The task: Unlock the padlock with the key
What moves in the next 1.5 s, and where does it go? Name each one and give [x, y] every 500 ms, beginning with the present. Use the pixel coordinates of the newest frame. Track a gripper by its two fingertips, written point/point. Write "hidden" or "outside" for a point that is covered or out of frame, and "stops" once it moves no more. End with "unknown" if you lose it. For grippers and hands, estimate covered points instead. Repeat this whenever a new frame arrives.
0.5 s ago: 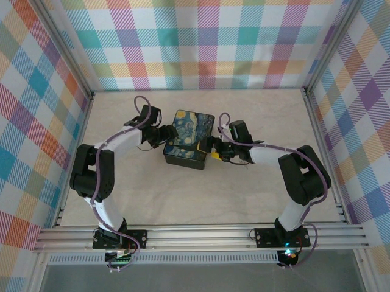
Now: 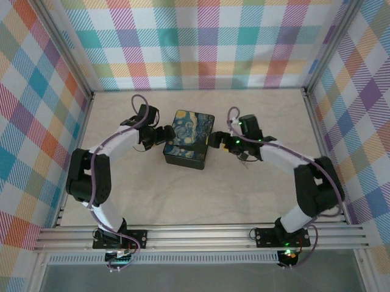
robot's left gripper: [155, 143]/[171, 136] [119, 147]/[140, 144] [121, 150]/[141, 147] [125, 146]/[145, 145]
robot's right gripper: [208, 141]/[222, 146] [257, 140]/[277, 144] [268, 147]/[288, 152] [255, 141]/[274, 141]

